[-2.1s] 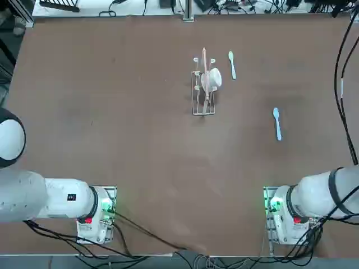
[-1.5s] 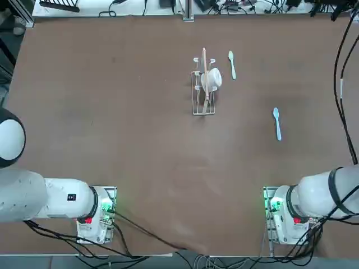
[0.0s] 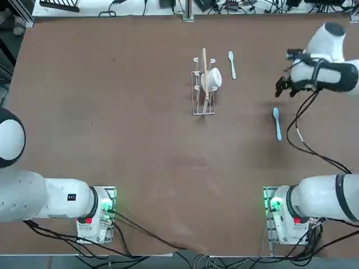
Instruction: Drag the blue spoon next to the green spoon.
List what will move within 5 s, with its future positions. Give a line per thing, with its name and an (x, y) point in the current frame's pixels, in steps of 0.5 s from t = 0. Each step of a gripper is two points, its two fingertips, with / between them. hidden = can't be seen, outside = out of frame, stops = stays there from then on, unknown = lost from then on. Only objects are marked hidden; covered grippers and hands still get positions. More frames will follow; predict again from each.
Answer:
blue spoon: (277, 123) (277, 123) (277, 123) (277, 123) (277, 123) (277, 123) (277, 123) (277, 123) (277, 123) (278, 117) (280, 106)
right gripper: (277, 96)/(292, 96) (270, 113)/(284, 112) (271, 120)/(284, 120) (271, 122)/(284, 122) (271, 124)/(283, 124) (272, 125)/(282, 124) (273, 124)/(281, 124) (275, 124)/(280, 124) (275, 124)/(280, 124) (276, 118)/(281, 118) (278, 107)/(283, 106)

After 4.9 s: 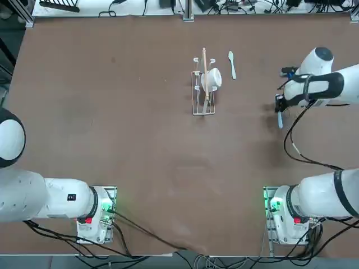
blue spoon: (279, 111) (283, 91) (280, 68) (273, 57) (265, 47) (259, 45) (253, 50) (247, 56) (244, 60) (242, 63) (242, 64)
right gripper: (277, 112)/(282, 112) (280, 92)/(286, 91) (278, 69)/(284, 69) (270, 60)/(276, 60) (262, 50)/(268, 50) (256, 47)/(261, 47) (250, 52)/(256, 52) (245, 58)/(250, 57) (242, 61)/(247, 61) (240, 65)/(245, 65) (244, 51)/(253, 51)

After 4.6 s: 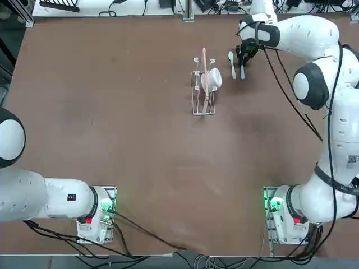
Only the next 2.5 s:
right gripper: (240, 66)/(245, 66) (245, 46)/(255, 46) (251, 26)/(266, 27) outside outside outside

